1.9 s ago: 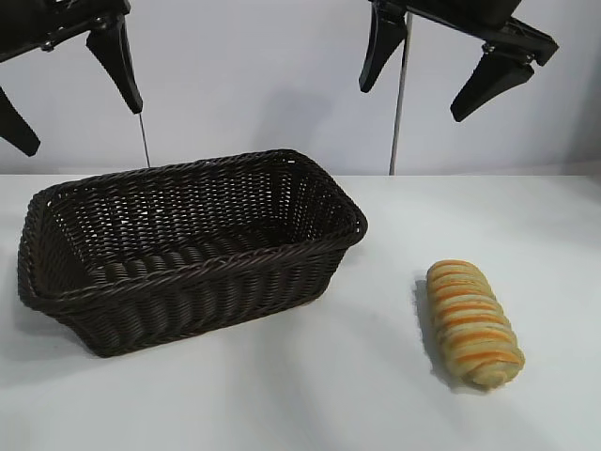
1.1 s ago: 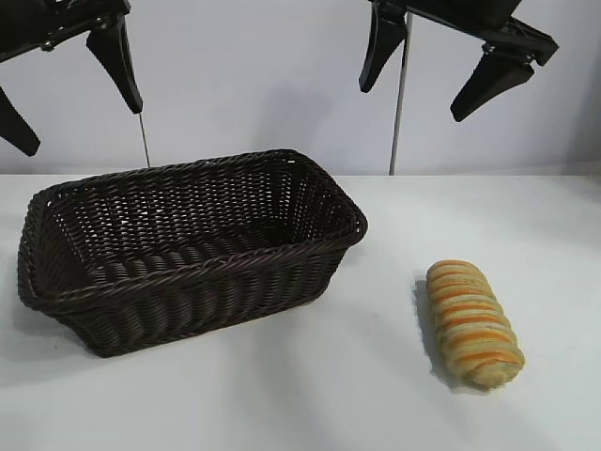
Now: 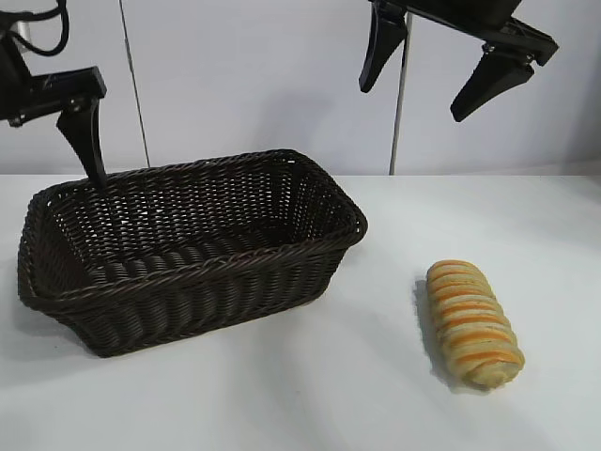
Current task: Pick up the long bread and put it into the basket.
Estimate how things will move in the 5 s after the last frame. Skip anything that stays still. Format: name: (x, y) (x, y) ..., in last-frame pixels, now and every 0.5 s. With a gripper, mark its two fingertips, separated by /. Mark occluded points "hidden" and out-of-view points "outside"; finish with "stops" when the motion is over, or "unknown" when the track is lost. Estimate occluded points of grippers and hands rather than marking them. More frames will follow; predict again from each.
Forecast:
dark brown wicker basket: (190, 250) (190, 250) (190, 250) (204, 248) (199, 251) (215, 207) (261, 202) (260, 223) (260, 244) (259, 259) (259, 259)
left gripper: (0, 223)/(100, 189) (6, 279)/(117, 243) (26, 287)/(108, 263) (64, 272)/(78, 271) (61, 266)/(77, 261) (80, 214)/(96, 208) (116, 205)/(134, 198) (100, 206)/(144, 188) (84, 208)/(154, 177) (67, 200)/(158, 159) (49, 168)/(144, 124)

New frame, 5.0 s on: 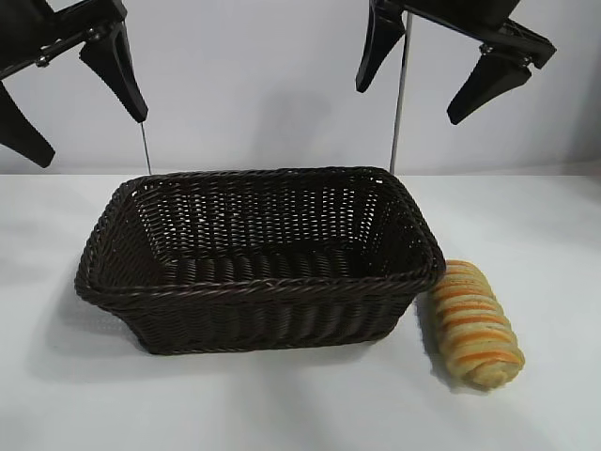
right gripper: (360, 91)/(453, 123) (356, 85)/(448, 119) (431, 131)/(532, 131) (449, 183)/(550, 187) (468, 209)/(568, 223) (463, 251)/(559, 274) (460, 265)/(552, 289) (457, 264)/(544, 289) (454, 264)/(538, 289) (454, 266)/(536, 291) (452, 273)/(533, 299)

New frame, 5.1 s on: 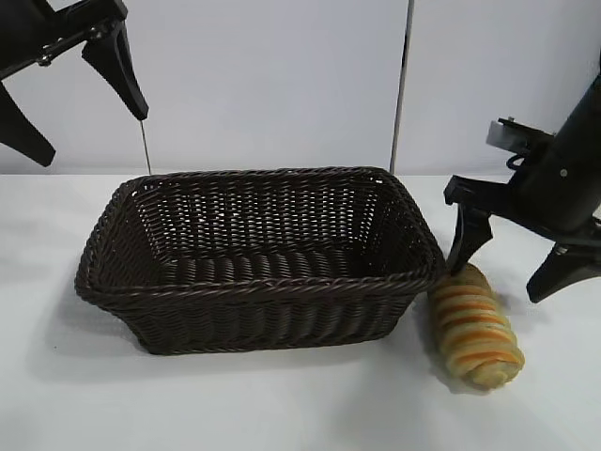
long striped bread: (473, 324) (480, 323) (484, 321) (480, 324) (476, 326) (475, 326) (474, 326) (471, 325) (470, 323) (493, 271) (468, 198)
right gripper: (452, 274)/(532, 301) (467, 289)/(504, 301) (480, 291)/(498, 295) (469, 290)/(508, 302) (457, 288)/(517, 308) (454, 285)/(514, 305) (452, 282)/(512, 303) (453, 290)/(498, 299) (456, 292)/(491, 294) (468, 240)/(503, 239) (437, 173)/(467, 166)

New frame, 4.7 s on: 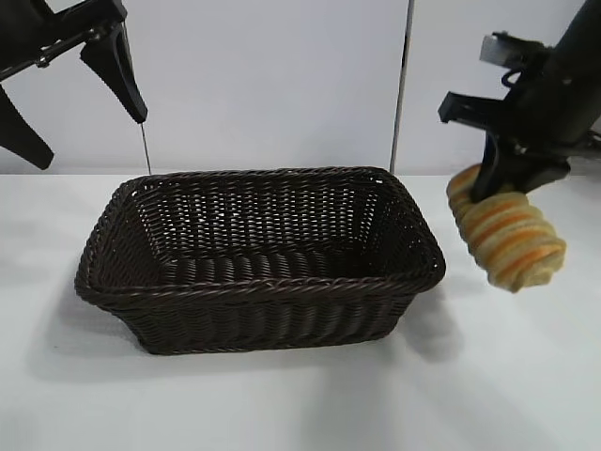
long striped bread: (505, 228) (439, 175) (368, 136) (315, 176) (273, 223) (220, 258) stops
right gripper: (475, 200)/(509, 196) (408, 151)/(433, 142) (336, 119)/(354, 106) (289, 164)/(306, 151) (273, 201)/(289, 184) (287, 164)/(345, 163) (337, 127)/(427, 145) (363, 124)/(455, 144) (369, 127)/(462, 145) (375, 131)/(469, 146) (382, 134)/(476, 147)

